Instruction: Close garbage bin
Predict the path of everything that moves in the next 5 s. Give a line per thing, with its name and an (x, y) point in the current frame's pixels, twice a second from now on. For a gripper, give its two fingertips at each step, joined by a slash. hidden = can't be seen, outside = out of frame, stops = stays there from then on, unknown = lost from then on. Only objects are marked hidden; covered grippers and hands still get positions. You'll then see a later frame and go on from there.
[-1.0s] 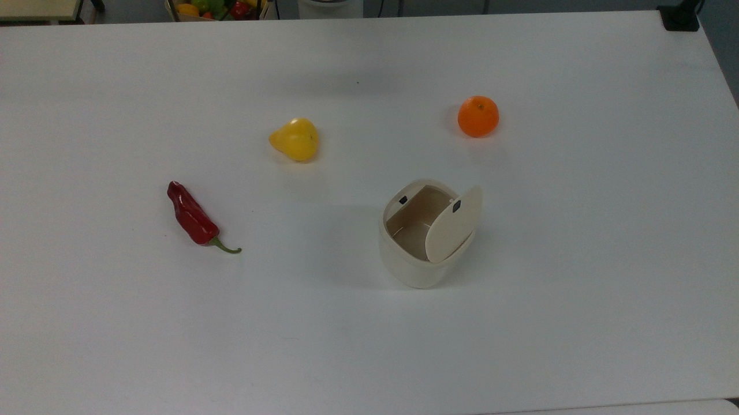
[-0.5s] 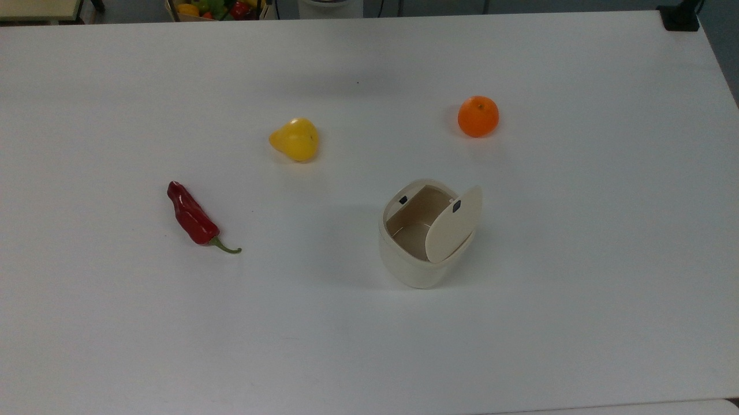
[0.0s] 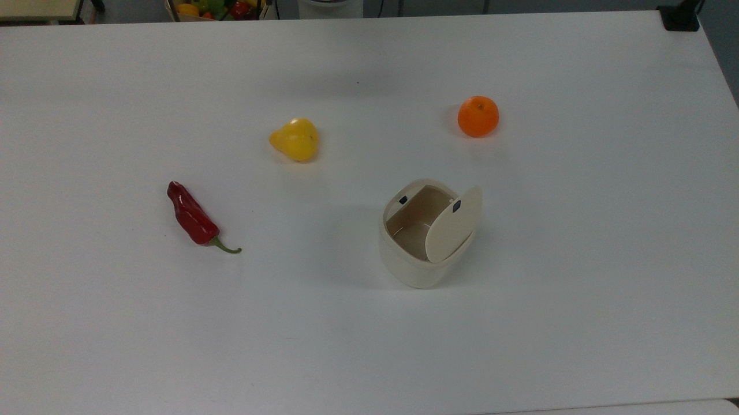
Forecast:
gripper: outside/(269, 2) outside/(268, 3) (236, 9)/(242, 9) (242, 15)/(242, 15) (268, 49)/(269, 49) (316, 113)/(317, 113) (408, 166)/(409, 165) (469, 189)/(470, 189) (476, 225)/(476, 224) (468, 205)/(468, 205) (445, 204)/(445, 204)

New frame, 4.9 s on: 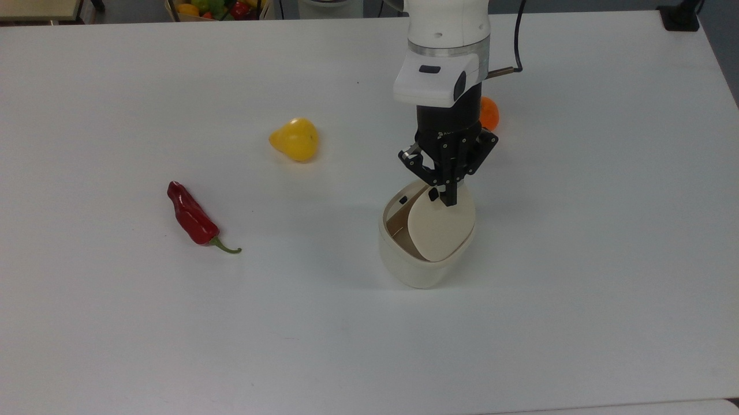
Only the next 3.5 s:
beige garbage bin lid: (441, 222) (431, 221) stops
gripper: (449, 204)/(449, 203) (422, 206)/(422, 206) (416, 211)/(416, 211) (416, 212)/(416, 212) (413, 189)/(413, 189) (374, 123)/(375, 123) (293, 52)/(293, 52) (241, 29)/(277, 33)

